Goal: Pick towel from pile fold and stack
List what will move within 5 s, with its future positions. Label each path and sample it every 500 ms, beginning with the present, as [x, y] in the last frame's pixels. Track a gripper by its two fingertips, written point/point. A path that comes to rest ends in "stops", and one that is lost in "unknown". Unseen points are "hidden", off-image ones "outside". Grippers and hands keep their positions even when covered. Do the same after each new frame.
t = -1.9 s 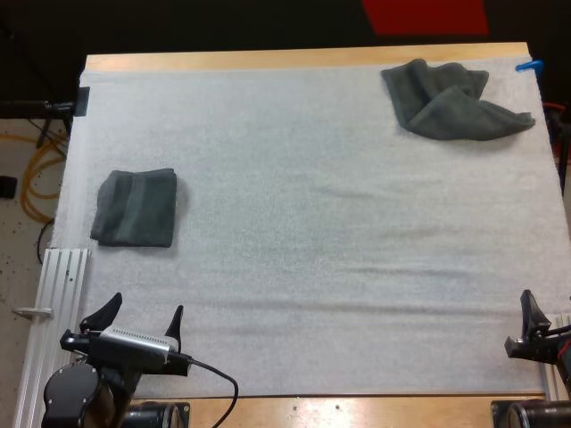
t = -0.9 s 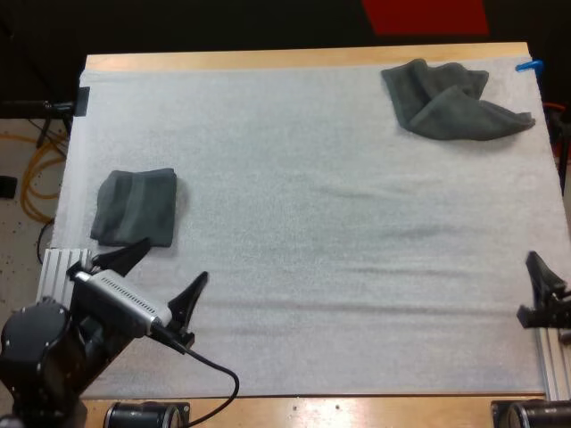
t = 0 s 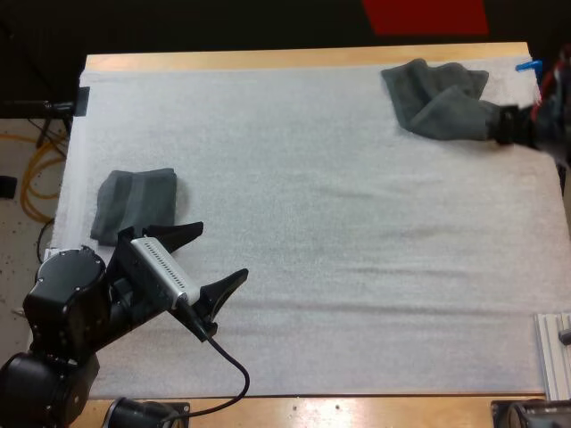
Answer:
dark gray towel: [449, 103] [449, 103] [449, 103] [454, 95] [477, 69] [470, 105] [386, 217] [340, 229] [303, 194] stops
robot's right gripper: [502, 114]/[553, 97] [478, 106]/[521, 100] [473, 124]/[511, 123] [495, 117]/[497, 117] [521, 40]/[524, 39] [514, 76]/[516, 75] [417, 191]/[418, 190] [357, 183]/[358, 183] [318, 119]/[351, 107] [340, 140]/[368, 125] [382, 204]/[412, 184]

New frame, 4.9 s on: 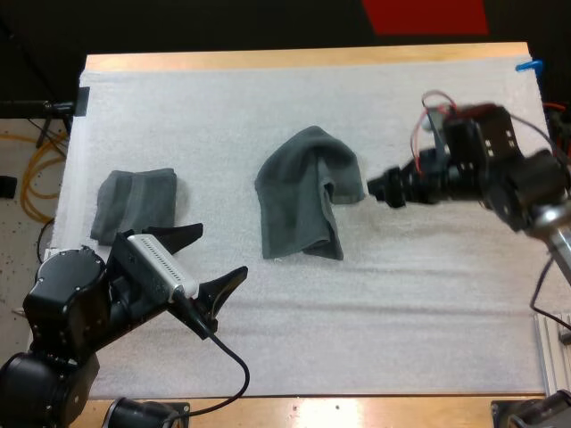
dark gray towel: [303, 193] [303, 193] [303, 193] [303, 193] [303, 193] [303, 193] [305, 195] [316, 205] [325, 213] stops
robot's left gripper: [204, 235]/[243, 269] [204, 237]/[243, 269] [204, 237]/[243, 269] [204, 237]/[243, 269] [204, 237]/[243, 269] [204, 237]/[243, 269] [204, 237]/[243, 269] [210, 232]/[248, 258] [229, 222]/[265, 237] [252, 232]/[286, 231] [265, 247]/[297, 237]
robot's right gripper: [375, 186]/[405, 166] [391, 244]/[419, 225] [379, 256]/[404, 240] [356, 265]/[369, 255] [341, 247]/[356, 237] [331, 250]/[345, 242] [344, 245]/[345, 244] [378, 262]/[379, 261] [403, 267]/[404, 267] [400, 261]/[401, 261] [400, 260]/[401, 260]

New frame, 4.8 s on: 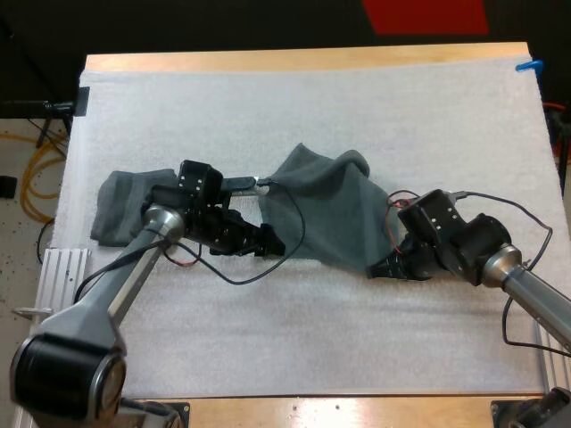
dark gray towel: [325, 213] [325, 213] [325, 214] [329, 209] [338, 182] [323, 158] [332, 169] [330, 242] [327, 263] [324, 250] [321, 236]
robot's left gripper: [256, 245]/[290, 240] [272, 249]/[302, 233] [288, 252]/[318, 239] [300, 244]/[301, 244] [282, 158]/[282, 158] [262, 129]/[262, 129] [248, 169]/[248, 169] [259, 246]/[259, 246] [265, 182]/[265, 182] [268, 177]/[268, 177] [270, 169]/[273, 168]
robot's right gripper: [400, 260]/[401, 260] [400, 260]/[401, 260] [400, 260]/[401, 260] [398, 254]/[399, 254] [393, 181]/[394, 180] [415, 113]/[416, 112] [407, 157]/[408, 156] [414, 238]/[415, 237] [391, 196]/[392, 196] [389, 181]/[390, 181] [372, 165]/[392, 163]

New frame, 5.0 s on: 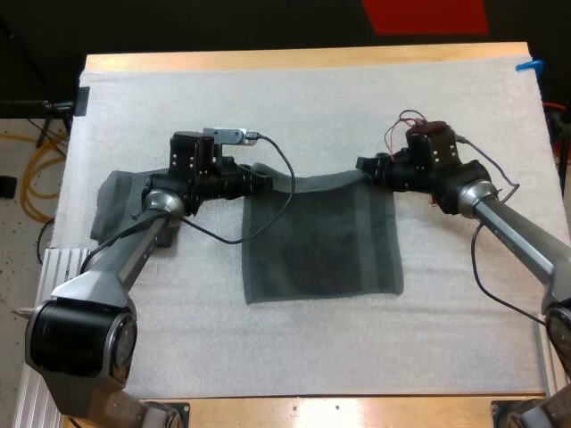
robot's left gripper: [270, 169]/[273, 168] [273, 140]/[287, 140] [229, 110]/[246, 113] [195, 184]/[214, 191] [178, 252]/[219, 261] [183, 253]/[226, 256] [188, 269]/[230, 271] [188, 269]/[230, 272] [191, 259]/[232, 263] [214, 289]/[248, 285] [229, 300]/[260, 288]
robot's right gripper: [372, 165]/[392, 163] [361, 129]/[390, 123] [381, 117]/[415, 100] [426, 164]/[465, 143] [442, 235]/[480, 217] [431, 282]/[465, 270] [397, 283]/[426, 279] [382, 278]/[407, 279] [397, 280]/[398, 280] stops

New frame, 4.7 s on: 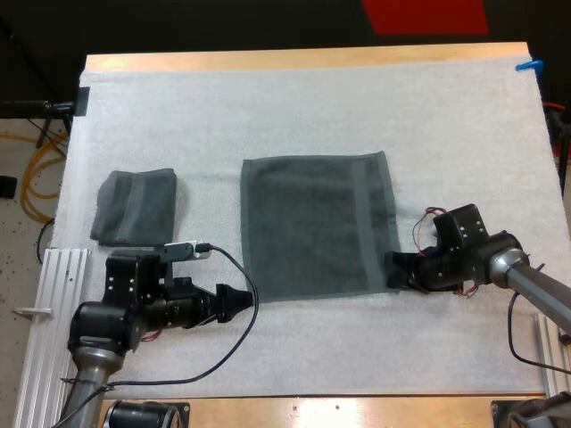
dark gray towel: [319, 226] [319, 226] [319, 226] [319, 226] [320, 239] [322, 265] [320, 249] [317, 233] [317, 229] stops
robot's left gripper: [219, 298]/[251, 289] [243, 300]/[274, 287] [261, 294]/[291, 278] [267, 291]/[287, 279] [274, 291]/[275, 290] [282, 334]/[283, 334] [277, 268]/[277, 267] [270, 236]/[270, 235] [263, 230]/[263, 230] [261, 225]/[267, 220] [267, 208]/[277, 202]
robot's right gripper: [397, 280]/[398, 280] [397, 280]/[398, 280] [397, 280]/[398, 280] [397, 280]/[398, 280] [399, 282]/[400, 282] [400, 301]/[401, 301] [376, 261]/[377, 262] [374, 214]/[375, 215] [377, 215]/[378, 215] [375, 213]/[378, 215] [356, 176]/[375, 182]

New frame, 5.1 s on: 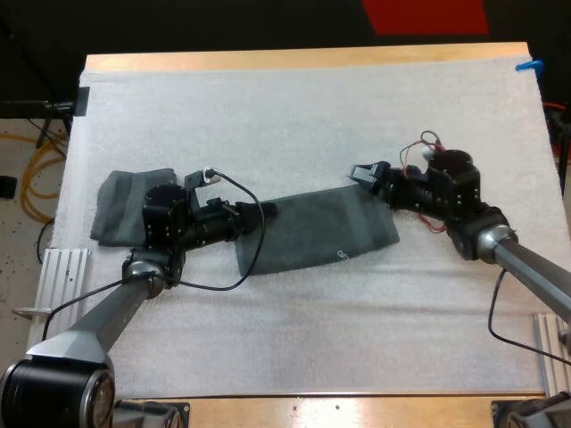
dark gray towel: [314, 227] [314, 227] [314, 227] [314, 227] [314, 227] [314, 227] [314, 227] [314, 227] [315, 228] [331, 226] [379, 226]
robot's left gripper: [273, 207]/[282, 202] [266, 191]/[277, 189] [215, 210]/[238, 211] [197, 263]/[222, 263] stops
robot's right gripper: [357, 172]/[376, 175] [381, 165]/[409, 158] [417, 169]/[451, 158] [433, 191]/[469, 180] [458, 185]/[489, 183] [431, 196]/[450, 200] [412, 213]/[429, 219] [385, 224]/[401, 228] [393, 227]/[395, 228] [410, 218]/[410, 218] [470, 223]/[470, 223]

